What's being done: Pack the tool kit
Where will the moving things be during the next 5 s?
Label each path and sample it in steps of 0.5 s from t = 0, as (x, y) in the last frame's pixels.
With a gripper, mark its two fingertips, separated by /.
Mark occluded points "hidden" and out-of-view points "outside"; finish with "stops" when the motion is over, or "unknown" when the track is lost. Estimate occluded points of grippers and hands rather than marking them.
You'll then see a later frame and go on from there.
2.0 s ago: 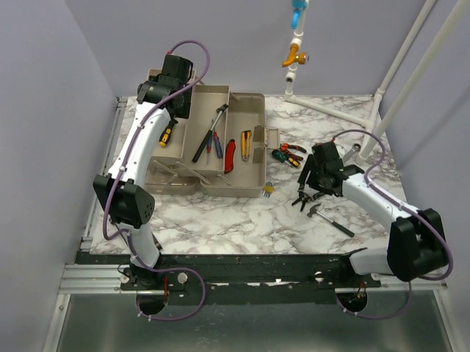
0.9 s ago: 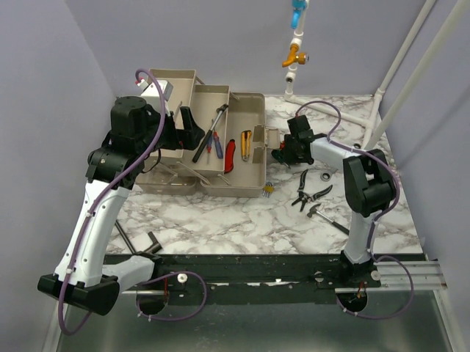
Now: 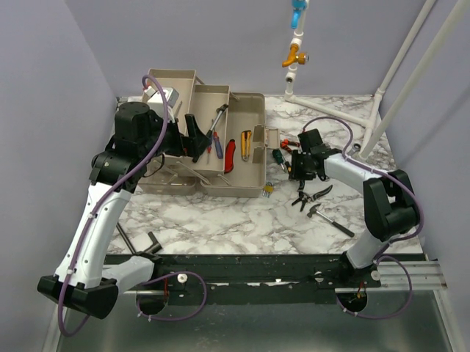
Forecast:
black and yellow screwdriver: (287, 165) (288, 172) (290, 176) (294, 181) (294, 176) (284, 183) (284, 183) (223, 130) hidden hidden hidden
robot's left gripper: (186, 136)/(211, 140) (191, 144)/(214, 148) (193, 151)/(216, 155) (200, 152)/(220, 155) (252, 175)/(267, 177) (280, 170)/(290, 171) (289, 169)/(291, 169) (227, 119)/(230, 119) (166, 104)/(169, 106) (149, 108)/(161, 113) (153, 107)/(183, 110)
robot's right gripper: (291, 178)/(297, 178) (290, 184)/(295, 184) (285, 179)/(297, 180) (291, 181)/(296, 181) (291, 174)/(296, 174) (282, 183)/(285, 181) (280, 185)/(288, 180) (288, 178)/(301, 174) (290, 176)/(307, 177) (291, 180)/(309, 183) (290, 186)/(308, 191)

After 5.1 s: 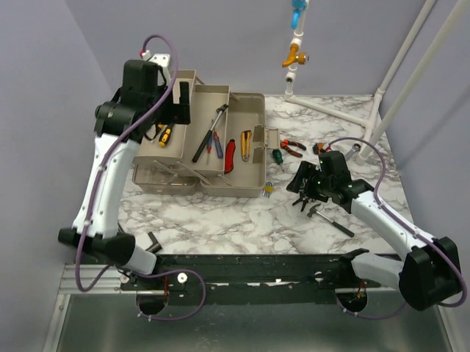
hex key set in yellow holder: (268, 190) (268, 190) (268, 190) (266, 190) (265, 188) (267, 187) (273, 181) (274, 161) hidden hidden (204, 131)
black-handled claw hammer: (210, 133) (210, 133) (210, 133) (210, 133) (210, 133) (210, 133) (210, 133) (210, 133) (210, 133) (209, 133) (198, 128)
robot's left gripper: (158, 112)/(189, 114) (189, 157)/(211, 157) (180, 170)/(202, 175) (177, 175)/(200, 180) (176, 175)/(200, 180) (175, 174)/(199, 180) (175, 174)/(199, 180) (152, 171)/(181, 172) (135, 177)/(166, 175) (137, 180)/(167, 179) (138, 180)/(168, 179)
robot's right gripper: (288, 187)/(307, 193) (277, 187)/(289, 193) (269, 186)/(279, 191) (262, 185)/(269, 189) (263, 185)/(268, 188) (264, 184)/(265, 185) (279, 178)/(279, 179) (279, 155)/(279, 155) (234, 140)/(234, 140) (219, 130)/(219, 130) (206, 127)/(206, 127)

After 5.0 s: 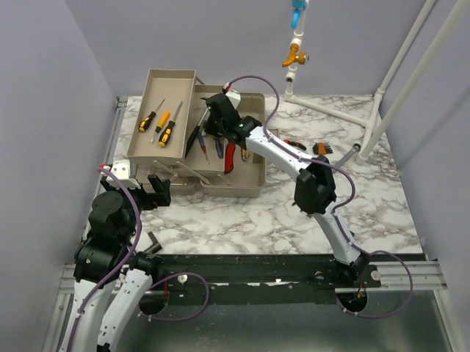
black and yellow screwdriver: (152, 116) (152, 116) (152, 116) (152, 116) (152, 116) (157, 121) (160, 121) stops
hex key set in yellow holder: (204, 131) (210, 129) (206, 137) (206, 138) (206, 138) (212, 136) stops
robot's left gripper: (138, 180)/(168, 179) (139, 179)/(168, 178) (139, 178)/(168, 177) (133, 157)/(164, 154) (104, 138)/(129, 125) (112, 144)/(122, 126) (120, 154)/(125, 134) (135, 160)/(144, 148) (146, 162)/(151, 158) (150, 161)/(151, 161) (140, 155)/(141, 155)
robot's right gripper: (206, 127)/(206, 127) (212, 126)/(212, 127) (206, 132)/(222, 134) (251, 144)/(270, 146) (265, 167)/(277, 168) (276, 160)/(277, 160) (275, 159)/(277, 160) (275, 159)/(276, 160) (275, 159)/(276, 159) (274, 159)/(275, 160) (273, 163)/(274, 163)

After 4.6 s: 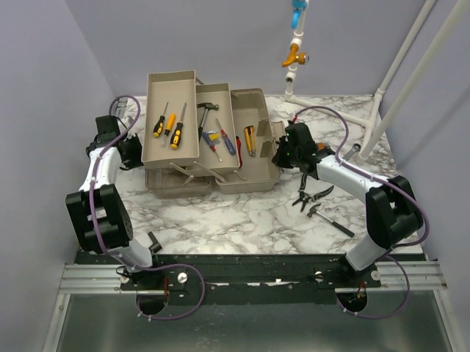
beige toolbox with translucent lid: (208, 137) (207, 139) (205, 137) (200, 133) (201, 130) (213, 132) (217, 131) (219, 130) (221, 129) (226, 131) (235, 137)
black and yellow screwdriver: (160, 121) (163, 123) (173, 120) (184, 116) hidden (210, 119) (216, 119) (222, 122) (227, 124) (232, 127) (236, 131)
black-handled claw hammer: (203, 126) (205, 128) (211, 131) (218, 133) hidden hidden hidden hidden hidden hidden hidden
robot's left gripper: (149, 161)/(150, 161) (139, 155)/(139, 155) (140, 138)/(141, 138) (152, 120)/(152, 120) (179, 102)/(180, 102) (193, 116)/(193, 117) (191, 118)/(192, 118) (207, 115)/(207, 115) (234, 121)/(234, 121) (241, 129)/(258, 131) (253, 130)/(276, 130)
robot's right gripper: (274, 160)/(276, 160) (272, 163)/(273, 164) (267, 166)/(269, 166) (257, 169)/(262, 170) (262, 158)/(272, 160) (276, 154)/(287, 156) (277, 164)/(286, 167) (269, 172)/(277, 174) stops

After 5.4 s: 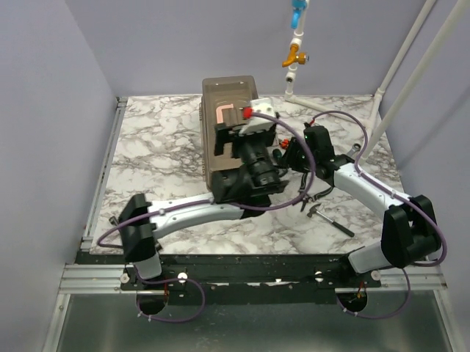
beige toolbox with translucent lid: (235, 137) (235, 137) (235, 137) (231, 138) (227, 139) (223, 140) (223, 140) (223, 140) (221, 139) (219, 138) (216, 137)
black and yellow screwdriver: hidden (236, 131) (236, 131) (227, 131) (215, 132) (207, 132) (207, 131) (207, 131) (206, 129) (205, 128) (203, 127)
robot's left gripper: (217, 125)/(249, 119) (185, 131)/(217, 133) (199, 151)/(222, 148) (188, 144)/(212, 141) (186, 142)/(210, 140) (189, 126)/(213, 123) (194, 129)/(217, 126) (196, 129)/(218, 126) (194, 127)/(216, 124) (193, 126)/(215, 123) (191, 124)/(212, 120)
robot's right gripper: (279, 162)/(288, 164) (280, 162)/(289, 164) (270, 165)/(278, 168) (254, 177)/(262, 179) (280, 151)/(288, 155) (270, 157)/(270, 157) (256, 148)/(256, 148) (257, 149)/(257, 149) (256, 143)/(256, 143) (260, 147)/(261, 147) (249, 153)/(249, 153)

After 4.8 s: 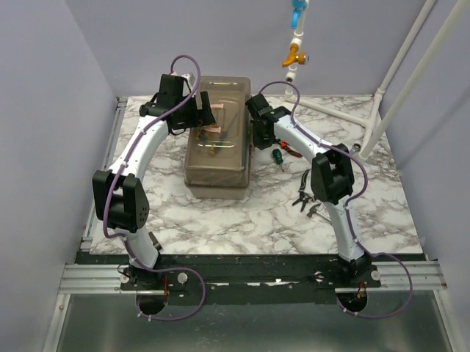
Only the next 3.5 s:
beige toolbox with translucent lid: (218, 138) (214, 136) (213, 136) (213, 136) (220, 134) (228, 131) stops
robot's left gripper: (193, 126)/(215, 123) (189, 122)/(210, 118) (184, 123)/(209, 119) (140, 147)/(166, 136) (157, 182)/(178, 171) (156, 165)/(181, 159) (138, 169)/(164, 164) (141, 162)/(167, 159)
robot's right gripper: (259, 149)/(259, 149) (244, 152)/(244, 152) (245, 142)/(253, 143) (273, 140)/(295, 142) (303, 153)/(326, 159) (304, 162)/(329, 166) (317, 167)/(342, 170) (321, 163)/(344, 167)

